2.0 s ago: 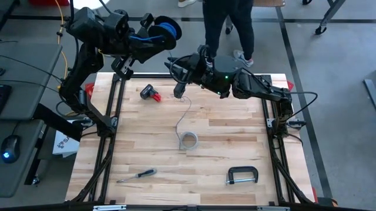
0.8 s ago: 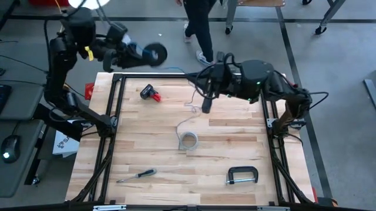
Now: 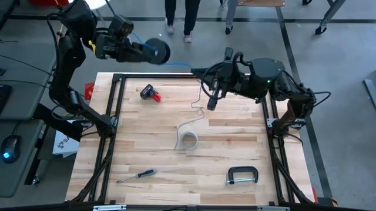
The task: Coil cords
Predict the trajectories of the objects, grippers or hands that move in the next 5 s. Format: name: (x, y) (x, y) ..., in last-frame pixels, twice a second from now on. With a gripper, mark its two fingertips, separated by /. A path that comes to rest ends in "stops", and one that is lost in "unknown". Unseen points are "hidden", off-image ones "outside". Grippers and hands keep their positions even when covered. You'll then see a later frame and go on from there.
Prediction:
black spool of blue cord: (157, 52) (159, 64) (167, 75) (175, 85) (176, 88) (177, 92) (181, 101) (179, 91) (168, 69) (161, 54) (158, 45)
thin blue cord: (193, 103) (197, 98) (189, 102) (180, 106) (179, 103) (180, 104) (182, 114) (182, 119) (184, 116) (178, 112) (168, 108)
robot's left gripper: (150, 60)/(150, 60) (151, 72)/(151, 72) (167, 99)/(167, 99) (168, 95)/(168, 95) (165, 95)/(164, 95) (170, 98)/(170, 98) (173, 105)/(172, 105) (164, 99)/(164, 99) (164, 79)/(164, 79) (144, 60)/(144, 60) (151, 57)/(151, 57)
robot's right gripper: (191, 71)/(191, 71) (207, 59)/(207, 59) (197, 56)/(197, 56) (179, 67)/(179, 67) (180, 68)/(180, 68) (184, 69)/(184, 69) (179, 84)/(179, 84) (174, 87)/(174, 87) (170, 87)/(170, 85) (169, 82)/(173, 72) (164, 85)/(167, 76)

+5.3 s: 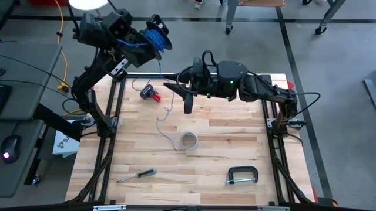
black spool of blue cord: (156, 40) (126, 12) (112, 3) (115, 2) (118, 2) (126, 9) (137, 18) (143, 41) (153, 61) (164, 67) (167, 68)
thin blue cord: (162, 105) (165, 100) (174, 86) (162, 98) (150, 109) (150, 113) (153, 115) (155, 119) (155, 122) (155, 124) (157, 125)
robot's left gripper: (154, 55)/(154, 55) (131, 31)/(131, 31) (108, 15)/(108, 15) (104, 11)/(104, 11) (116, 13)/(116, 13) (131, 22)/(131, 22) (138, 34)/(138, 34) (147, 54)/(147, 54) (147, 71)/(147, 71) (162, 77)/(162, 77) (162, 74)/(162, 74)
robot's right gripper: (164, 84)/(166, 77) (176, 90)/(176, 90) (199, 97)/(199, 97) (192, 100)/(192, 100) (179, 98)/(183, 89) (164, 76)/(167, 67) (164, 81)/(166, 72) (173, 82)/(175, 71) (173, 75)/(176, 64) (171, 79)/(173, 68) (172, 78)/(173, 72)

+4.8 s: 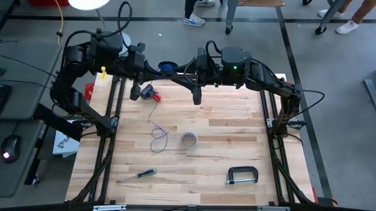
black spool of blue cord: (167, 69) (167, 67) (169, 66) (169, 64) (168, 59) (168, 58) (168, 57) (168, 57) (167, 57) (162, 51) (147, 31)
thin blue cord: (157, 125) (158, 124) (158, 124) (159, 123) (159, 122) (159, 121) (159, 121) (159, 121) (159, 121) (158, 120) (152, 117)
robot's left gripper: (162, 77)/(162, 77) (162, 74)/(162, 74) (160, 76)/(160, 78) (152, 67)/(151, 75) (158, 60)/(157, 69) (147, 53)/(146, 63) (158, 58)/(157, 67) (159, 58)/(159, 63) (160, 61)/(160, 62) (153, 53)/(153, 53) (137, 35)/(137, 35)
robot's right gripper: (172, 79)/(173, 71) (172, 76)/(173, 71) (172, 74)/(172, 74) (173, 69)/(173, 69) (172, 66)/(172, 66) (172, 66)/(172, 66) (172, 63)/(172, 63) (172, 63)/(172, 63) (172, 62)/(172, 62) (176, 62)/(177, 59) (157, 80)/(160, 72)

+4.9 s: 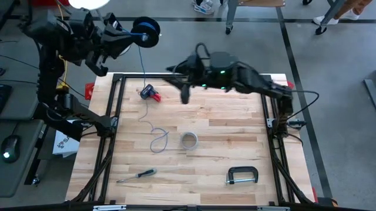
black spool of blue cord: (146, 32) (152, 28) (148, 27) (146, 36) (150, 62) (154, 88) (162, 101) (171, 97) (176, 91) (178, 88) (177, 74)
thin blue cord: (152, 117) (153, 116) (155, 116) (158, 116) (165, 117) (171, 117) (170, 116) (168, 120) stops
robot's left gripper: (138, 36)/(138, 36) (143, 32)/(143, 32) (142, 32)/(142, 32) (131, 34)/(131, 34) (136, 58)/(136, 58) (148, 84)/(148, 84) (156, 97)/(156, 97) (163, 92)/(163, 92) (167, 83)/(167, 83) (170, 87)/(170, 87) (167, 74)/(167, 74)
robot's right gripper: (165, 78)/(168, 69) (144, 81)/(147, 74) (146, 80)/(147, 77) (158, 91)/(158, 91) (175, 94)/(175, 93) (181, 85)/(181, 85) (177, 66)/(177, 66) (171, 71)/(171, 71) (181, 77)/(181, 77) (176, 77)/(176, 77) (171, 83)/(171, 83)

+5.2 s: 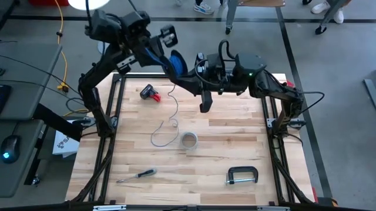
black spool of blue cord: (176, 66) (166, 45) (167, 41) (161, 40) (153, 32) (154, 50) (161, 77) (176, 93) (180, 91) (173, 63) (162, 35)
thin blue cord: (169, 122) (169, 116) (164, 112) (164, 111) (170, 107) (178, 105) (181, 107) (176, 114) (169, 124) (176, 121) (172, 112)
robot's left gripper: (161, 62)/(160, 62) (155, 46)/(155, 46) (154, 42)/(153, 42) (148, 40)/(148, 40) (145, 27)/(145, 27) (146, 42)/(146, 42) (154, 72)/(154, 72) (170, 87)/(170, 87) (171, 87)/(171, 87) (157, 53)/(157, 53) (153, 33)/(153, 33)
robot's right gripper: (170, 82)/(170, 82) (168, 85)/(169, 80) (161, 83)/(165, 73) (164, 78)/(164, 78) (175, 87)/(175, 87) (191, 78)/(191, 78) (192, 73)/(192, 73) (185, 75)/(185, 75) (174, 88)/(174, 88) (174, 87)/(174, 87) (171, 86)/(173, 78)

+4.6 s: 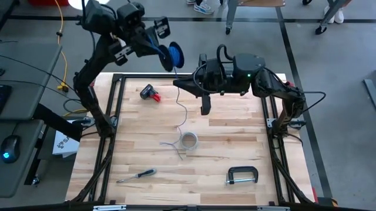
black spool of blue cord: (172, 56) (160, 29) (156, 28) (153, 26) (149, 25) (149, 23) (149, 23) (149, 32) (150, 48) (151, 63) (163, 85)
thin blue cord: (178, 120) (170, 110) (169, 108) (167, 106) (166, 104) (165, 103) (164, 103) (171, 98) (184, 91) (196, 83) (195, 81)
robot's left gripper: (159, 49)/(159, 49) (149, 31)/(149, 31) (137, 29)/(137, 29) (138, 28)/(138, 28) (138, 27)/(138, 27) (137, 25)/(137, 25) (137, 24)/(137, 24) (137, 23)/(137, 23) (140, 12)/(140, 12) (144, 56)/(144, 56) (156, 80)/(156, 80)
robot's right gripper: (173, 87)/(173, 87) (169, 85)/(173, 75) (158, 81)/(164, 71) (153, 87)/(157, 77) (153, 81)/(154, 79) (149, 95)/(153, 85) (155, 78)/(163, 68) (156, 77)/(158, 75) (179, 84)/(179, 84) (200, 71)/(200, 70) (197, 60)/(197, 60)

